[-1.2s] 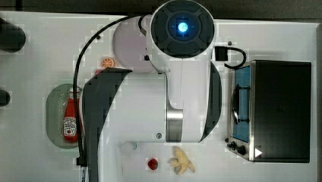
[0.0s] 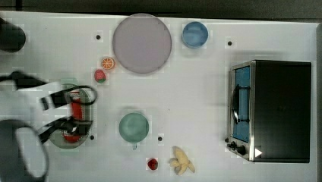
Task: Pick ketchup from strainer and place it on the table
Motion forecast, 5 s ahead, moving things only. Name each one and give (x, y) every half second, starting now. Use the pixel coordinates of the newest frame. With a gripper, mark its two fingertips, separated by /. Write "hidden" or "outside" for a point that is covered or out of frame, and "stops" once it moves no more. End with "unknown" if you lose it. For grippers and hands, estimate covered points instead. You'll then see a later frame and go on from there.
red ketchup bottle: (73, 116) (73, 116) (73, 116) (73, 116) (73, 116) (73, 116) (72, 114) (59, 107) (51, 100) (101, 72) (156, 69)
gripper: (83, 124)/(53, 112) (52, 135)/(22, 131) (64, 135)/(38, 135) (75, 135)/(52, 137) (80, 129)/(58, 131) (83, 128)/(65, 127) (80, 127)/(65, 127) (64, 124)/(47, 120) (54, 119)/(35, 113) (100, 89)/(82, 81) (175, 80)/(159, 71)

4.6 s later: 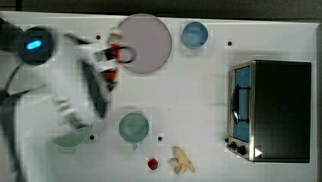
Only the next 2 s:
red ketchup bottle: (108, 68) (163, 69) (198, 75) (180, 94) (177, 98)
gripper: (109, 85)/(91, 78) (182, 80)/(165, 71) (193, 91)/(179, 83) (177, 109)/(159, 100) (181, 99)/(161, 90)

